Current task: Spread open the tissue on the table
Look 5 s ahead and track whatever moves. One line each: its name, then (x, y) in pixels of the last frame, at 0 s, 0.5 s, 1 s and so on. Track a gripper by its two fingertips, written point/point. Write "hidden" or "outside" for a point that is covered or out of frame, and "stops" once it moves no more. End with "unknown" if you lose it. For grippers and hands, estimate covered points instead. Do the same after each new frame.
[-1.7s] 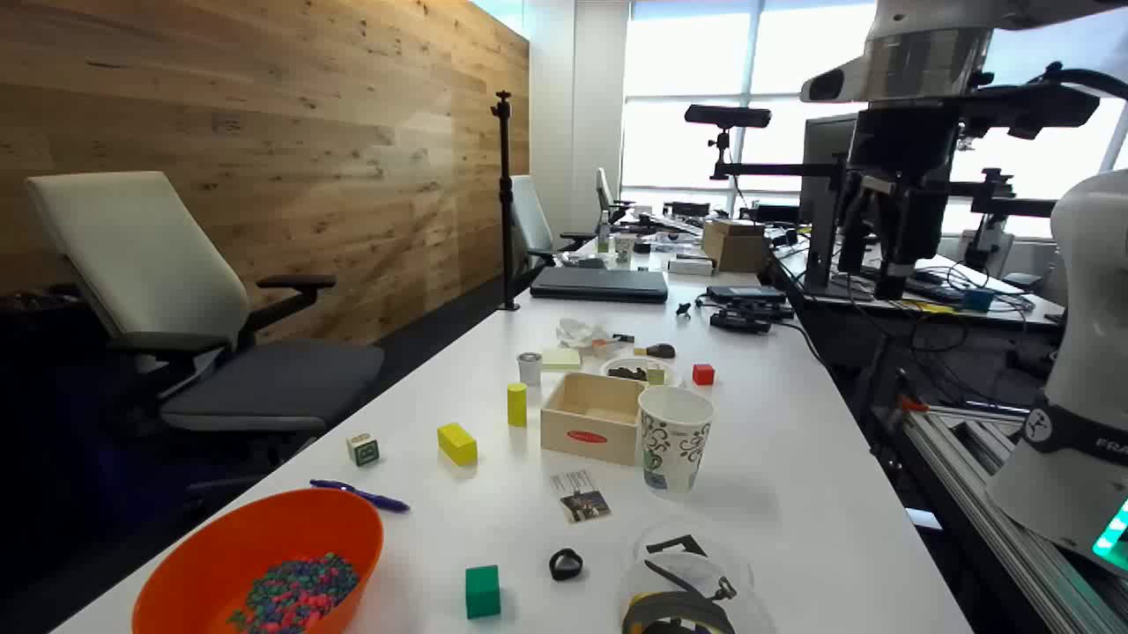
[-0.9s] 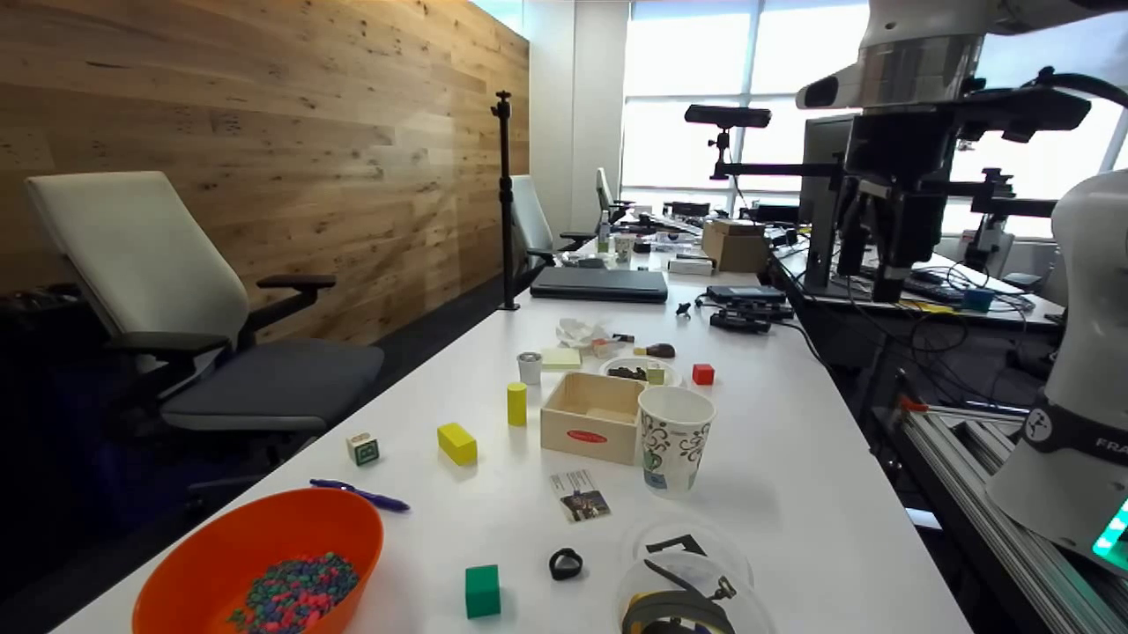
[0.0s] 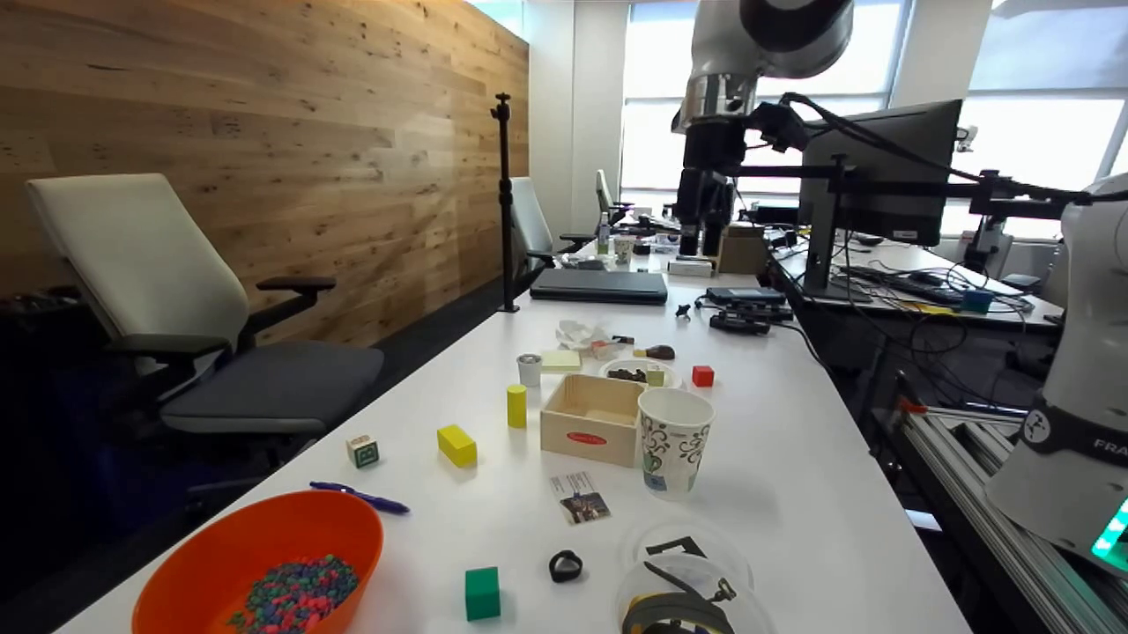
gripper: (711, 257)/(690, 258) (656, 250)/(622, 247) (643, 253)/(600, 250) (637, 256)/(595, 254) (632, 252)/(591, 251) (628, 255)/(587, 254) (619, 271)/(581, 271) (596, 279)/(573, 279) (594, 295)/(572, 295) (577, 303)/(576, 303) (581, 306)/(581, 306)

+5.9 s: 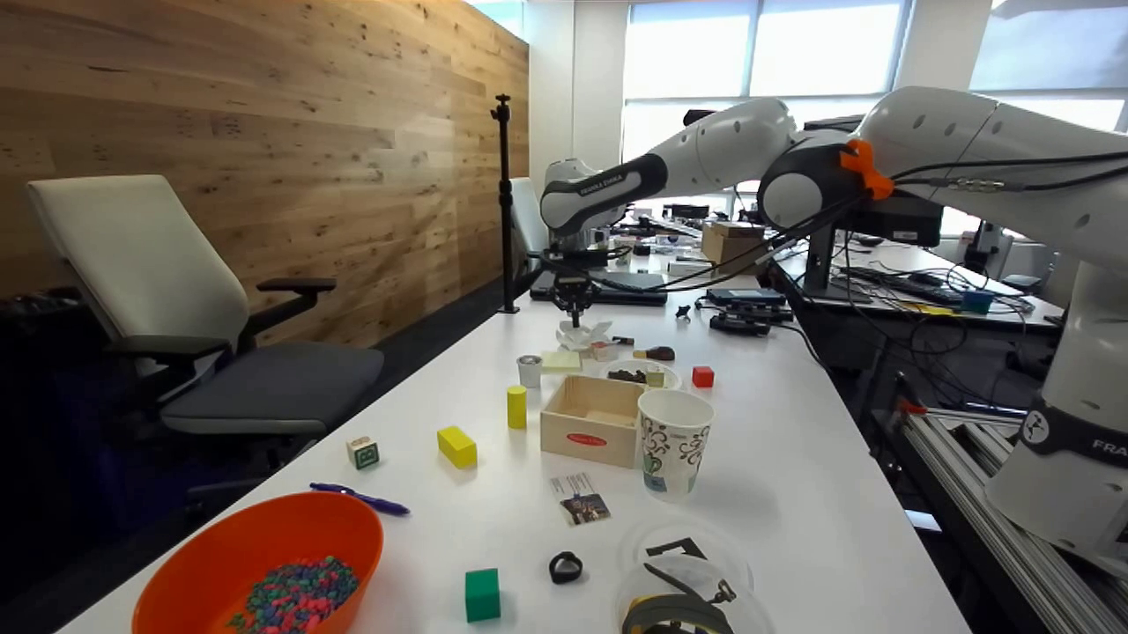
gripper: (577, 326)/(577, 326) (584, 331)/(575, 331) (590, 324)/(562, 327) (588, 304)/(554, 306) (602, 304)/(589, 305) (589, 319)/(589, 319) (589, 322)/(588, 322) (583, 331)/(582, 332) (583, 332)/(580, 332) (593, 330)/(571, 332) (600, 328)/(564, 332)

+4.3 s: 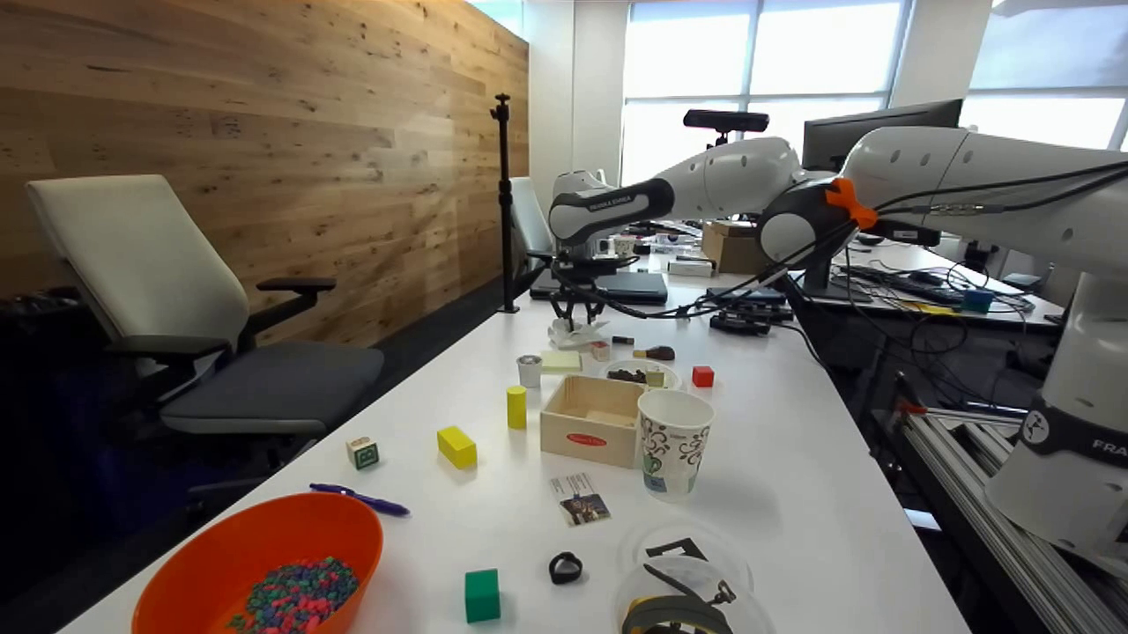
gripper: (590, 331)/(574, 332) (599, 329)/(565, 332) (598, 322)/(562, 325) (592, 309)/(562, 312) (577, 315)/(566, 316) (571, 316)/(570, 316) (569, 316)/(569, 316) (563, 321)/(563, 321) (566, 328)/(566, 328) stops

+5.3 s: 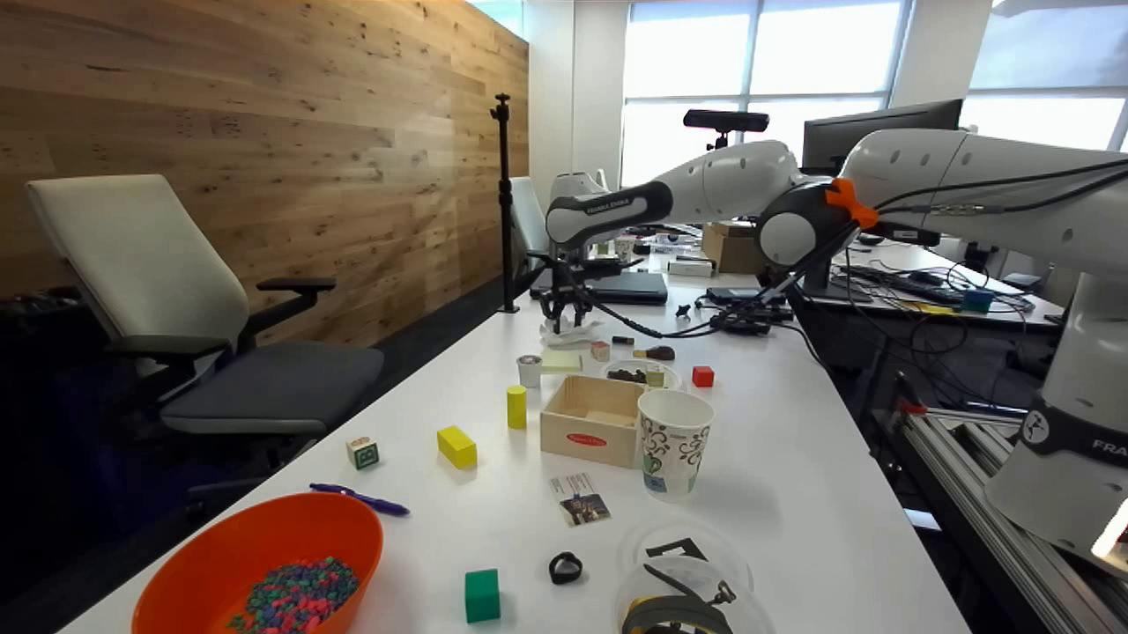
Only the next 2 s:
gripper: (578, 329)/(559, 332) (585, 324)/(552, 331) (589, 308)/(555, 314) (598, 279)/(562, 285) (596, 253)/(559, 261)

